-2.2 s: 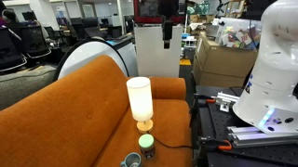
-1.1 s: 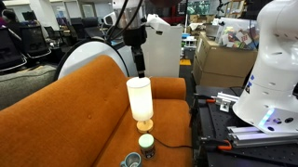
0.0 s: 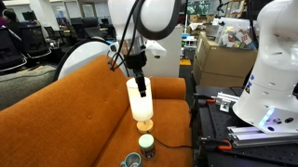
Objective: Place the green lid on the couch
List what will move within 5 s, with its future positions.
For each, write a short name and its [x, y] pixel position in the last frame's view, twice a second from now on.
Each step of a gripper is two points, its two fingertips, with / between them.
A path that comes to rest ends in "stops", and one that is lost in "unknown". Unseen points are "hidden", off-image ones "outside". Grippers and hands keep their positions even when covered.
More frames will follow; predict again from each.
gripper: [139, 83]/[143, 94] [142, 98]/[147, 109] [142, 98]/[147, 109] [139, 100]/[142, 111] [143, 117]/[146, 127] [142, 117]/[145, 127] [144, 117]/[145, 127] [145, 121]/[145, 132] [144, 122]/[144, 133] [147, 127]/[145, 137] [153, 139]/[151, 152]

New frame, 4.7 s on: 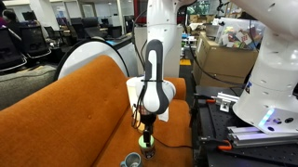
gripper: [150, 134]/[148, 145] [153, 139]/[151, 151] [153, 138]/[151, 151] [151, 135]/[148, 147] [151, 134]/[146, 146] [150, 138]/[146, 150] [149, 137]/[145, 149] [149, 138]/[145, 149] [150, 138]/[147, 149] [150, 138]/[147, 149] [154, 140]/[151, 151]

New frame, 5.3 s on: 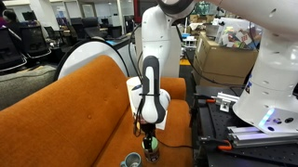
gripper: [154, 139]/[151, 151] [153, 138]/[150, 150] [152, 138]/[150, 150] [152, 138]/[150, 150] [152, 138]/[149, 150] [151, 138]/[149, 150] [151, 137]/[149, 149] [151, 136]/[149, 149] [150, 136]/[148, 148] stops

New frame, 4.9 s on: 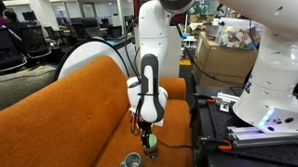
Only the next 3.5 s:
green lid: [149, 141] [146, 139] [151, 149] [156, 159] [159, 165] hidden hidden hidden
gripper: [149, 135]/[148, 147] [147, 133]/[145, 145] [143, 135]/[143, 148] [146, 150]/[151, 164] [156, 165]/outside outside stops

